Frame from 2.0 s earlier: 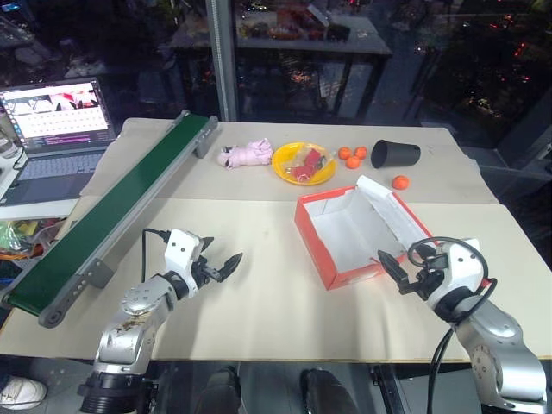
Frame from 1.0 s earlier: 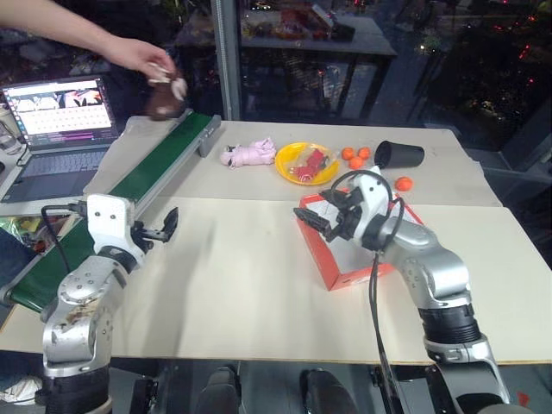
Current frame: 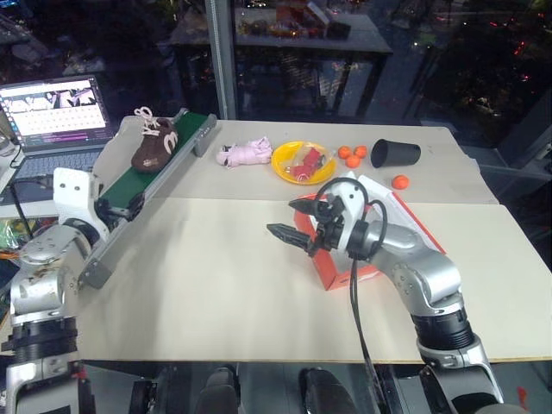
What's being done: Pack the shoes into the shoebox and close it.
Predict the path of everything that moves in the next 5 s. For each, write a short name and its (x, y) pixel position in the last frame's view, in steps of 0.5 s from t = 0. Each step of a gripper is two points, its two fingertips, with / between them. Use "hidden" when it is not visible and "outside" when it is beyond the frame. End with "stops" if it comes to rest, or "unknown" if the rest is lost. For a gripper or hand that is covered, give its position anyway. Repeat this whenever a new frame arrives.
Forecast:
brown shoe with pink laces: (156, 145) (132, 169) (103, 198) (79, 223) (160, 181) (264, 109) (299, 118) (310, 115) (377, 169) (370, 210) (362, 221)
red shoebox with hinged lid: (359, 235) (359, 235) (359, 235) (359, 235) (371, 238) (363, 236) stops
left gripper: (97, 185)/(143, 193) (72, 194)/(117, 200) (59, 207)/(104, 213) (53, 220)/(85, 229) (143, 185)/(164, 190) (241, 121)/(258, 124) (272, 132)/(288, 134) (269, 135)/(292, 134) (219, 189)/(248, 193) (228, 188)/(258, 192) (229, 189)/(259, 195)
right gripper: (267, 225)/(288, 204) (262, 229)/(284, 206) (259, 229)/(279, 204) (265, 229)/(285, 204) (264, 198)/(287, 182) (289, 129)/(307, 131) (302, 111)/(314, 108) (311, 116)/(319, 112) (379, 170)/(382, 147) (373, 207)/(378, 195) (363, 218)/(368, 202)

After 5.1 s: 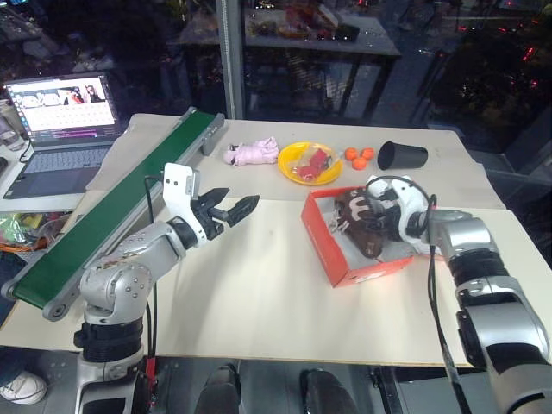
brown shoe with pink laces: hidden hidden hidden (196, 103) (184, 116) (164, 138) (141, 162) (117, 186) (90, 212) (171, 154) (291, 135)
left gripper: (229, 189)/(260, 196) (219, 186)/(250, 195) (179, 191)/(213, 199) (146, 195)/(184, 204) (119, 195)/(159, 202) (88, 193)/(131, 200) (77, 208)/(119, 212) (68, 220)/(109, 223) (66, 226)/(103, 229) (147, 177)/(180, 177) (266, 155)/(297, 162)
right gripper: (361, 221)/(366, 204) (337, 202)/(355, 186) (296, 210)/(317, 188) (274, 223)/(295, 200) (265, 226)/(286, 203) (256, 226)/(277, 202) (250, 233)/(270, 207) (247, 237)/(266, 211) (254, 235)/(274, 209) (261, 185)/(286, 174) (297, 135)/(314, 136)

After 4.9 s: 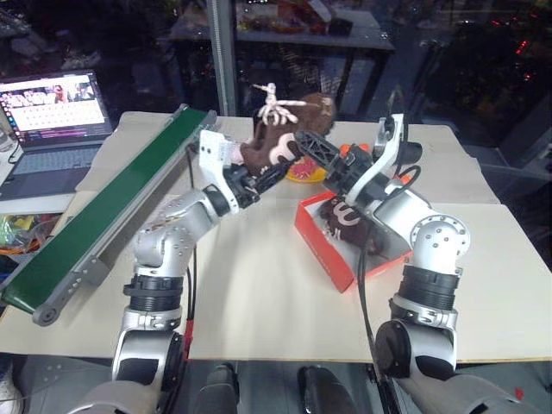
brown shoe with pink laces: (354, 225) (354, 225) (354, 225) (349, 225) (346, 227) (348, 227) (366, 229) (349, 226) (348, 225) (310, 221) (309, 221)
brown shoe with pink laces: (287, 135) (308, 139) (373, 136) (365, 230) (342, 245) (340, 247) (355, 250) (340, 246) (339, 246) (287, 229) (286, 229)
red shoebox with hinged lid: (361, 235) (361, 235) (361, 235) (358, 235) (355, 238) (354, 239) (367, 241) (353, 236) (351, 235) (316, 226) (317, 225)
left gripper: (263, 154)/(294, 160) (276, 162)/(309, 170) (229, 173)/(255, 179) (229, 190)/(256, 197) (226, 198)/(254, 205) (232, 207)/(258, 218) (268, 215)/(285, 241) (279, 218)/(290, 246) (253, 220)/(267, 247) (252, 221)/(266, 248) (258, 221)/(271, 248)
right gripper: (295, 135)/(312, 136) (305, 136)/(319, 134) (379, 153)/(385, 138) (366, 228)/(372, 216) (335, 228)/(342, 216) (320, 236)/(329, 223) (387, 260)/(398, 254) (409, 265)/(417, 260) (395, 247)/(401, 241) (340, 258)/(346, 254) (357, 268)/(363, 263)

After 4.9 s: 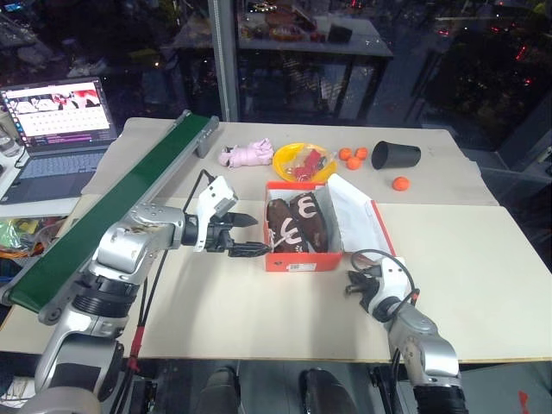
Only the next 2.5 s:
red shoebox with hinged lid: (315, 226) (324, 221) (309, 212) (302, 225) stops
left gripper: (258, 222)/(272, 248) (256, 221)/(269, 248) (216, 219)/(234, 243) (210, 227)/(231, 251) (229, 221)/(249, 247) (232, 224)/(252, 248)
right gripper: (348, 273)/(354, 268) (390, 248)/(398, 244) (349, 207)/(356, 200) (285, 219)/(292, 214) (297, 225)/(309, 221) (367, 248)/(398, 234)

